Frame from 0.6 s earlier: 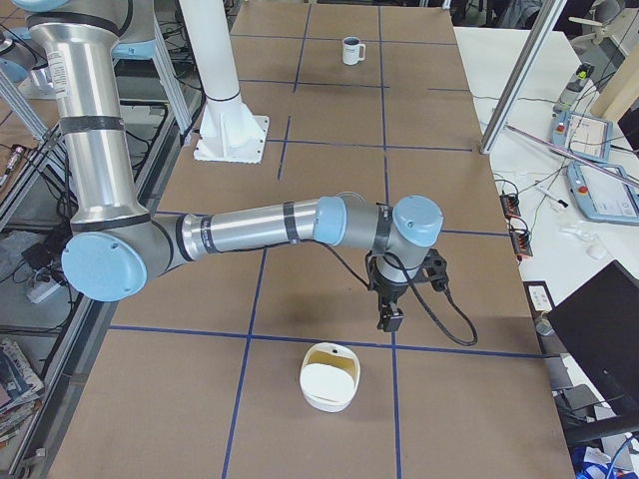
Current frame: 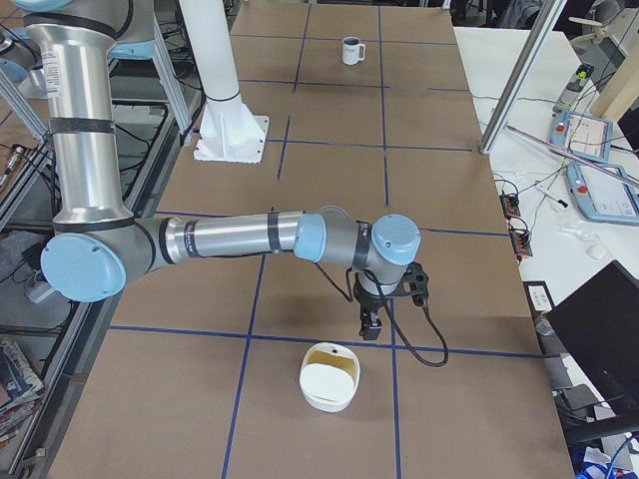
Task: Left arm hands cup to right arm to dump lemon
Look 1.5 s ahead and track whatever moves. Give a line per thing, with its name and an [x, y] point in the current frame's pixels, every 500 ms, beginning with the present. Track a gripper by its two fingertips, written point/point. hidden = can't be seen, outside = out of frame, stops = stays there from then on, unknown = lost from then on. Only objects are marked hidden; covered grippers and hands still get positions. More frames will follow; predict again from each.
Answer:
robot's right gripper: [358, 298]/[363, 334] [348, 307]/[352, 342] [350, 299]/[355, 333] [347, 300]/[351, 335]

